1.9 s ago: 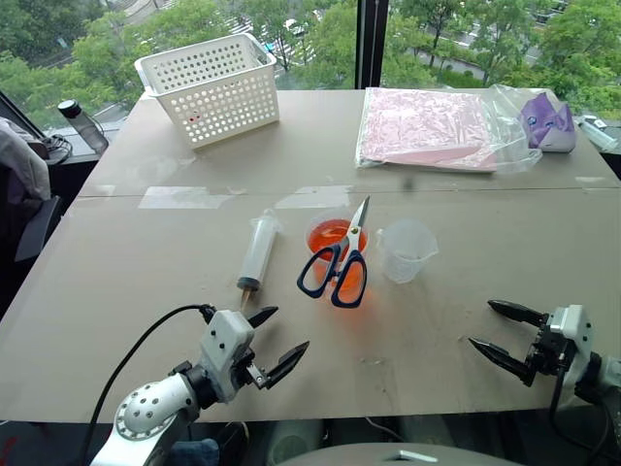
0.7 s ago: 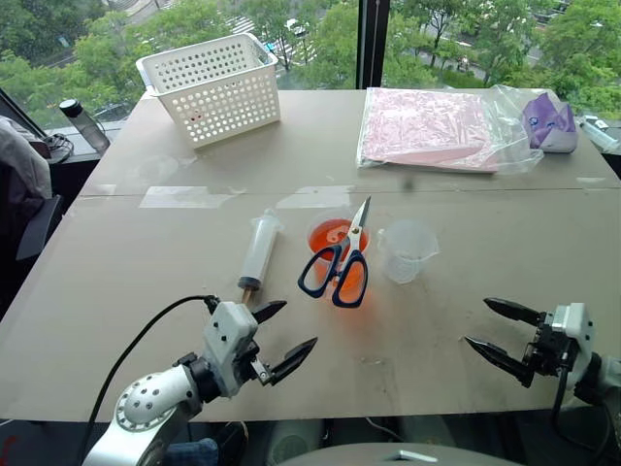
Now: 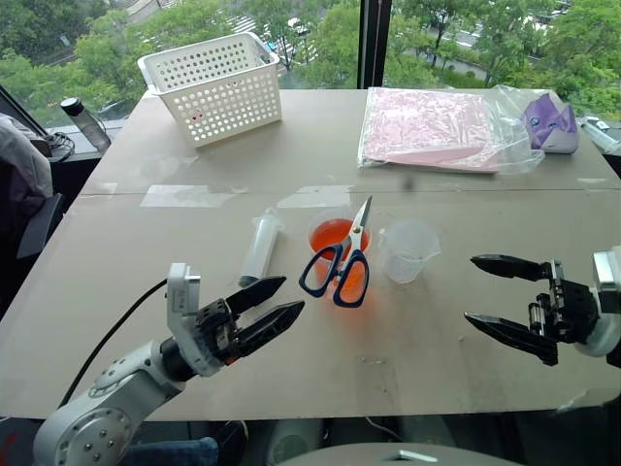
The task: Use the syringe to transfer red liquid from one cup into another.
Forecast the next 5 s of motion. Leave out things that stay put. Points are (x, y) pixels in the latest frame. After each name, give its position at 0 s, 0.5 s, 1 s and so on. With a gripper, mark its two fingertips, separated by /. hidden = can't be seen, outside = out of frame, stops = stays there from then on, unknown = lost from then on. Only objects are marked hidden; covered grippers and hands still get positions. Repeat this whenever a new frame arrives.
blue-handled scissors: (340, 260) (340, 260) (340, 260) (310, 249) (235, 220) (161, 192) (125, 200) (164, 214) (175, 217) stops
left gripper: (286, 278)/(305, 302) (314, 256)/(327, 269) (312, 270)/(325, 281) (286, 268)/(295, 276) (218, 245)/(225, 250) (150, 221)/(155, 225) (115, 223)/(121, 226) (117, 211)/(153, 217) (181, 225)/(220, 232) (250, 229)/(283, 232) (243, 239)/(274, 243)
right gripper: (471, 259)/(464, 314) (465, 233)/(455, 292) (463, 232)/(453, 291) (455, 222)/(444, 280) (435, 196)/(423, 252) (415, 169)/(402, 225) (394, 163)/(379, 217) (399, 166)/(381, 217) (423, 184)/(411, 237) (433, 197)/(430, 261) (439, 200)/(429, 264)

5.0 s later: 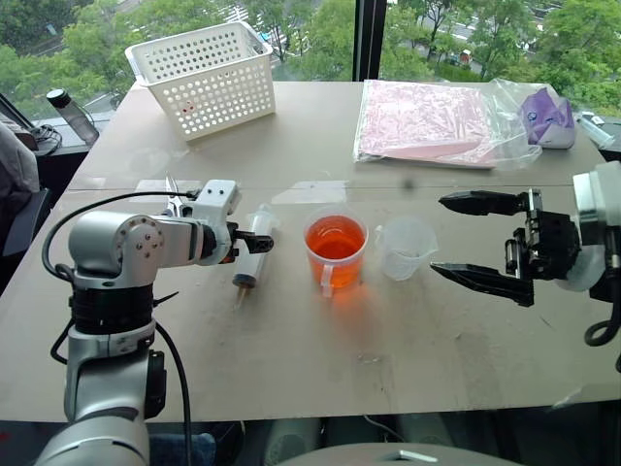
large clear plastic syringe: (256, 253) (241, 247) (241, 134) (331, 121) (350, 169) (359, 188) (359, 186) (356, 185) (353, 182) (351, 182) (348, 184)
left gripper: (243, 239)/(274, 243) (239, 237)/(260, 241) (236, 126)/(260, 129) (322, 116)/(353, 130) (342, 159)/(369, 180) (352, 176)/(377, 201) (351, 176)/(376, 199) (348, 177)/(372, 198) (344, 177)/(368, 197) (342, 178)/(366, 198) (340, 180)/(364, 201)
right gripper: (439, 200)/(429, 264) (439, 201)/(425, 261) (436, 187)/(422, 247) (483, 86)/(464, 122) (423, 102)/(403, 136) (387, 121)/(371, 142) (371, 129)/(363, 138) (367, 128)/(361, 135) (364, 120)/(359, 125) (364, 115)/(359, 120) (390, 91)/(368, 95)

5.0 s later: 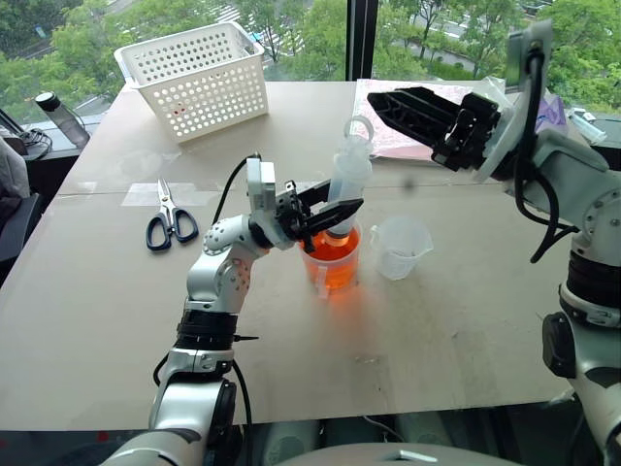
large clear plastic syringe: (348, 184) (330, 149) (339, 120) (393, 98) (441, 123) (448, 142) (451, 146) (453, 149) (454, 152) (453, 157) (455, 138)
left gripper: (340, 180)/(364, 201) (323, 152)/(347, 166) (330, 127)/(357, 139) (383, 96)/(413, 115) (429, 121)/(458, 143) (437, 138)/(464, 163) (441, 141)/(468, 167) (444, 141)/(470, 167) (446, 142)/(472, 168) (447, 144)/(473, 170) (447, 125)/(477, 151)
right gripper: (390, 91)/(368, 95) (400, 82)/(378, 85) (415, 77)/(393, 79) (521, 22)/(502, 24) (556, 31)/(540, 34) (514, 55)/(489, 61) (504, 66)/(483, 75) (501, 79)/(488, 87) (496, 91)/(488, 98) (495, 102)/(486, 109) (522, 70)/(512, 75)

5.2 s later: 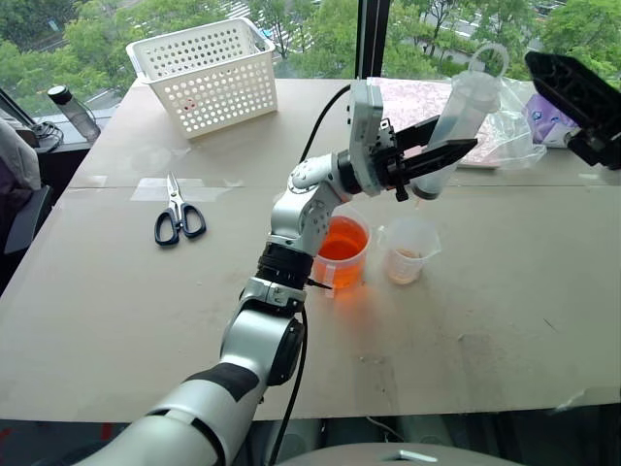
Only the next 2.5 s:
large clear plastic syringe: (456, 128) (389, 142) (302, 171) (242, 238) (242, 271) (246, 271)
left gripper: (447, 116)/(478, 141) (382, 130)/(411, 152) (296, 159)/(323, 175) (237, 219)/(263, 229) (228, 226)/(266, 241) (270, 308)/(301, 343)
right gripper: (536, 52)/(525, 56) (528, 105)/(514, 114) (513, 177)/(493, 190) (509, 250)/(485, 267) (496, 271)/(472, 299) (506, 304)/(485, 335)

